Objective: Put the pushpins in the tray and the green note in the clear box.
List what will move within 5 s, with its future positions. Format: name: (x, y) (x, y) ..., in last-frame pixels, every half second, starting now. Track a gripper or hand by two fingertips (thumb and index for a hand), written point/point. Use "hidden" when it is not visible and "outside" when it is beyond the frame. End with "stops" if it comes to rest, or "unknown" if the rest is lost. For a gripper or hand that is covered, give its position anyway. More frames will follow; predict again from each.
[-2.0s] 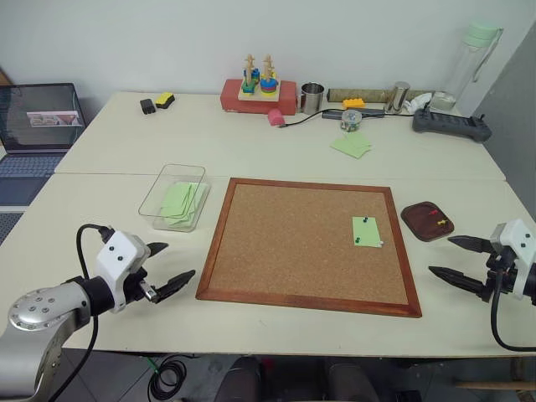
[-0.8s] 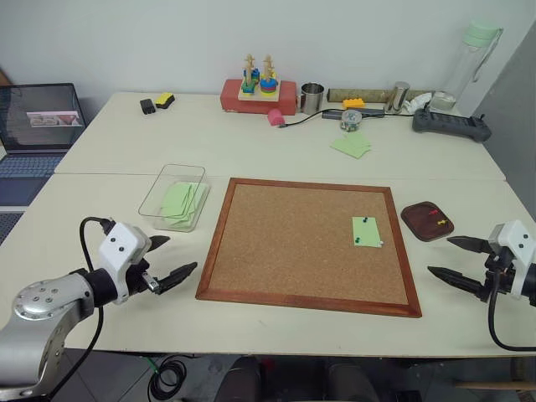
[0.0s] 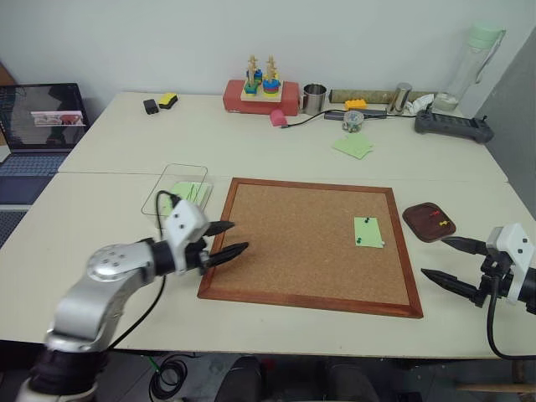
dark blue pushpin: (367, 219) (366, 219) (366, 219) (367, 219) (367, 216) (366, 211) (373, 206) (413, 208) (427, 216) (428, 218) hidden
left gripper: (249, 244)/(234, 224) (292, 239)/(287, 231) (311, 239)/(309, 235) stops
right gripper: (420, 270)/(441, 240) (392, 246)/(412, 217) (370, 230)/(388, 205) (358, 222)/(374, 203) (361, 217)/(370, 205) (362, 212)/(367, 205) (371, 206)/(372, 202) (411, 207)/(413, 205) (424, 214)/(430, 210) (405, 231)/(420, 216) (377, 247)/(389, 229)
hand on the left: outside (14, 147)/(24, 152) (15, 146)/(26, 150) (18, 148)/(31, 152) (18, 159)/(33, 161) (18, 172)/(35, 172) (18, 179)/(36, 175) (24, 185)/(39, 183) (27, 187)/(42, 185) (38, 178)/(55, 175) (52, 162)/(65, 162)

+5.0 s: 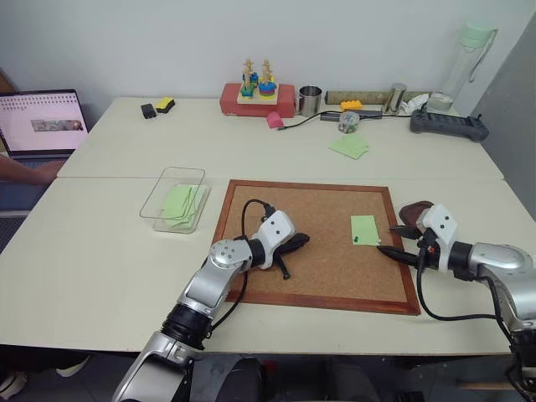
right gripper: (377, 247)/(389, 229) (376, 245)/(384, 234) (378, 244)/(380, 240) (372, 245)/(381, 233) (368, 245)/(379, 232) (373, 242)/(376, 238) (383, 234)/(386, 230) (395, 224)/(397, 221) (414, 215)/(418, 213) (420, 214)/(431, 209) (413, 221)/(436, 210)

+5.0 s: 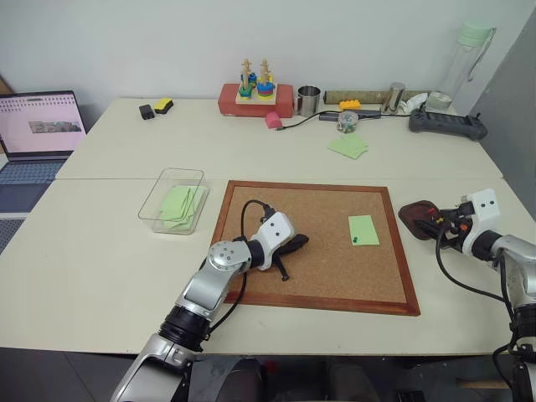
green note: (363, 230) (363, 230) (363, 230) (363, 230) (363, 230) (365, 219) (356, 206) (344, 197) (335, 202) (337, 207) (323, 209)
green pushpin: (355, 240) (355, 240) (355, 240) (355, 240) (355, 240) (355, 230) (347, 221) (337, 217) (329, 223) (324, 227) (331, 218)
left gripper: (308, 240)/(307, 236) (308, 240)/(307, 236) (308, 240)/(307, 236) (308, 240)/(307, 236) (308, 240)/(307, 236) (307, 240)/(306, 236) (315, 229)/(307, 224) (325, 216)/(308, 208) (334, 210)/(318, 204) (331, 210)/(328, 209) (320, 210)/(317, 208)
right gripper: (413, 221)/(436, 210) (415, 201)/(441, 193) (366, 251)/(384, 227) (351, 243)/(364, 224) (350, 240)/(353, 236) (353, 231)/(354, 227) (344, 223)/(347, 219) (333, 219)/(336, 214) (326, 225)/(328, 220) (321, 229)/(322, 224) (327, 220)/(330, 215)

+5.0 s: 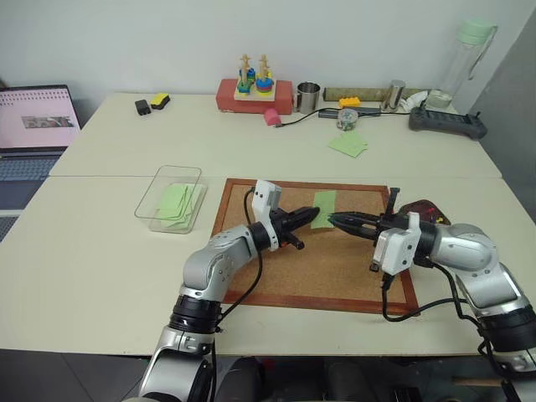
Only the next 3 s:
green note: (323, 209) (317, 213) (314, 213) (279, 186) (215, 173) (188, 189) (178, 198)
green pushpin: (331, 218) (405, 209) (418, 199) (416, 196) hidden hidden hidden
left gripper: (320, 210)/(317, 208) (314, 213)/(311, 210) (310, 213)/(308, 211) (274, 187)/(271, 186) (210, 173)/(203, 171) (182, 185)/(171, 181) (174, 187)/(157, 183)
right gripper: (327, 220)/(330, 215) (402, 210)/(405, 207) (415, 216)/(428, 205) (395, 205)/(415, 182) (353, 207)/(367, 173) (333, 207)/(343, 170) (325, 207)/(334, 170)

